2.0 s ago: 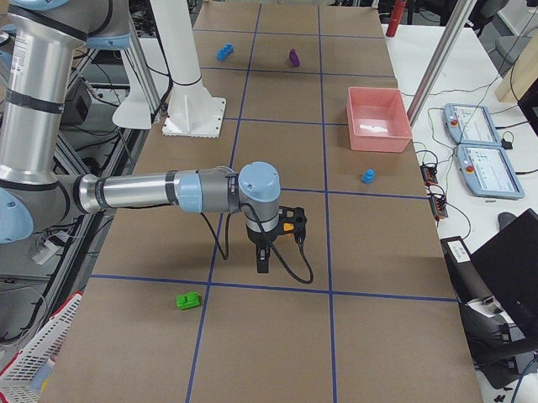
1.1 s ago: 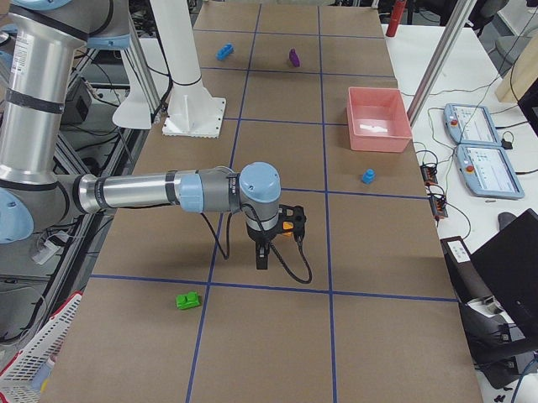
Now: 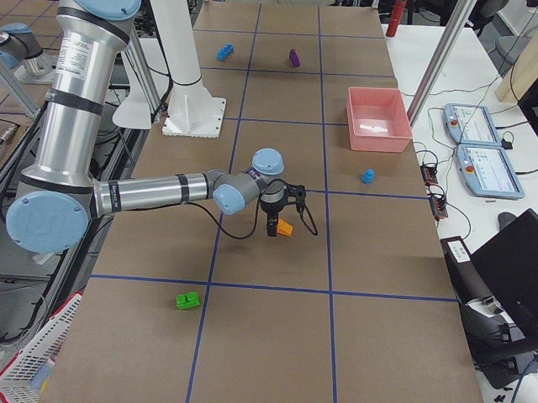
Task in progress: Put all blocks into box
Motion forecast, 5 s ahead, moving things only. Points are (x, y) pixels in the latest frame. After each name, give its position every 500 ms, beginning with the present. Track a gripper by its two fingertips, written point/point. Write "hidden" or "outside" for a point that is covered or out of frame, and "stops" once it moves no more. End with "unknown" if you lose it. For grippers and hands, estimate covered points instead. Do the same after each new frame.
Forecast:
orange block: (285, 228) (285, 227) (284, 226) (292, 213) (310, 184) (328, 154) (351, 130) (373, 111) (375, 122) (376, 129) (375, 132)
robot's right gripper: (276, 213)/(274, 235) (284, 210)/(282, 230) (284, 215)/(282, 234) (286, 216)/(284, 224) (298, 193)/(297, 201) (326, 152)/(325, 159) (352, 117)/(351, 123) (376, 106)/(375, 112) (382, 113)/(382, 118) (381, 111)/(381, 122) (386, 111)/(388, 126)

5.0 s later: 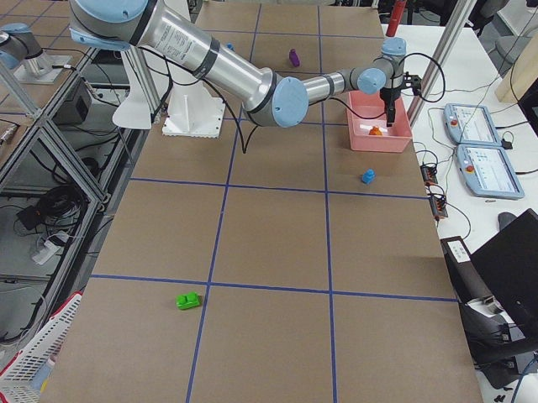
small blue block: (368, 176) (368, 176) (368, 176) (368, 176) (367, 176) (373, 159) (380, 136) (379, 125) (364, 132) stops
robot's left gripper: outside outside outside outside outside outside outside outside outside outside (299, 10)/(291, 14)
robot's right gripper: (386, 112)/(388, 127) (385, 137)/(393, 152) (372, 163)/(384, 179) (365, 166)/(376, 181) (365, 173)/(370, 180) (374, 163)/(378, 169) (387, 129)/(388, 135) (386, 117)/(385, 123) (384, 106)/(384, 122) (373, 108)/(374, 125) (349, 133)/(350, 153)

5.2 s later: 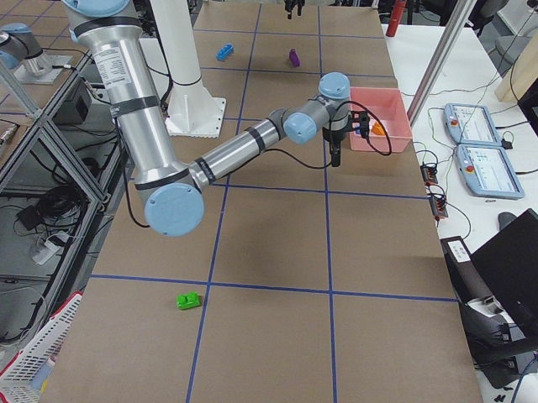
purple block: (294, 58) (294, 58) (294, 58) (294, 58) (294, 58) (294, 58) (295, 58) (296, 58) (303, 57) (311, 56) (328, 66)
robot's left gripper: (298, 17)/(289, 20) (294, 38)/(283, 43) (294, 45)/(282, 50) (298, 49)/(286, 53) (298, 51)/(287, 55) (297, 53)/(289, 56) (297, 53)/(289, 56) (295, 54)/(290, 56) (296, 52)/(292, 54) (305, 54)/(304, 56) (323, 62)/(324, 64)
robot's right gripper: (335, 144)/(336, 165) (286, 170)/(287, 192) (268, 182)/(270, 205) stops

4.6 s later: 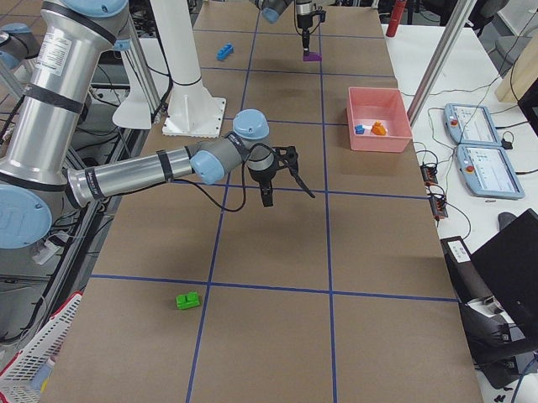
purple block: (312, 56) (332, 68) (351, 80) (368, 91) (365, 99) (363, 107) (361, 113) stops
robot's left gripper: (307, 55)/(307, 57) (327, 65)/(329, 68) (351, 81)/(354, 85) (362, 88)/(365, 92) (359, 84)/(366, 92) (341, 69)/(345, 76) (319, 47)/(317, 54) (314, 32)/(308, 39) (312, 25)/(305, 32) stops
robot's right gripper: (268, 181)/(270, 205) (268, 181)/(270, 204) (268, 181)/(270, 204) (268, 181)/(270, 204) (268, 182)/(270, 205) (258, 193)/(259, 217) (235, 218)/(236, 243) (209, 247)/(210, 274) (196, 273)/(196, 300) (190, 283)/(191, 310) (189, 287)/(191, 311)

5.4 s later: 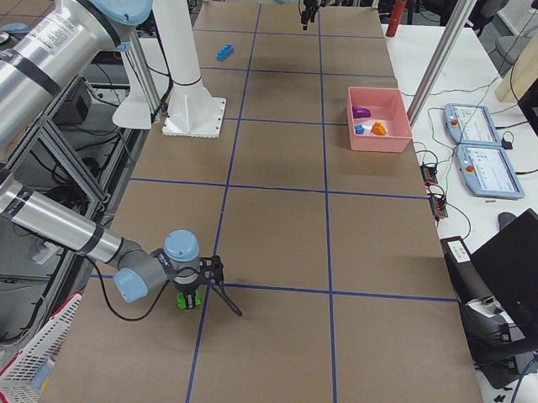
green block: (189, 300) (226, 268) (263, 236) (308, 199) (357, 161) (369, 135) (372, 127) (373, 123) hidden hidden hidden
robot's right gripper: (191, 293)/(192, 303) (207, 267)/(208, 277) (257, 231)/(258, 241) (311, 194)/(313, 203) (356, 158)/(358, 166) (372, 128)/(372, 135) (375, 120)/(376, 125) (373, 121)/(374, 127) (373, 117)/(374, 131) (368, 116)/(369, 132) (336, 129)/(338, 146)

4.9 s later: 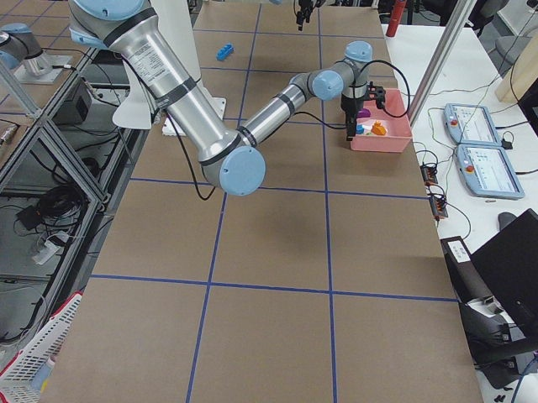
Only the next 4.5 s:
robot's left gripper: (306, 24)/(299, 31) (291, 27)/(284, 33) (270, 35)/(262, 40) (252, 38)/(242, 42) (242, 41)/(230, 45) (235, 45)/(221, 47) stops
robot's right gripper: (347, 125)/(349, 141) (305, 146)/(308, 163) (268, 167)/(271, 186) (253, 179)/(257, 201) (247, 187)/(250, 210) stops

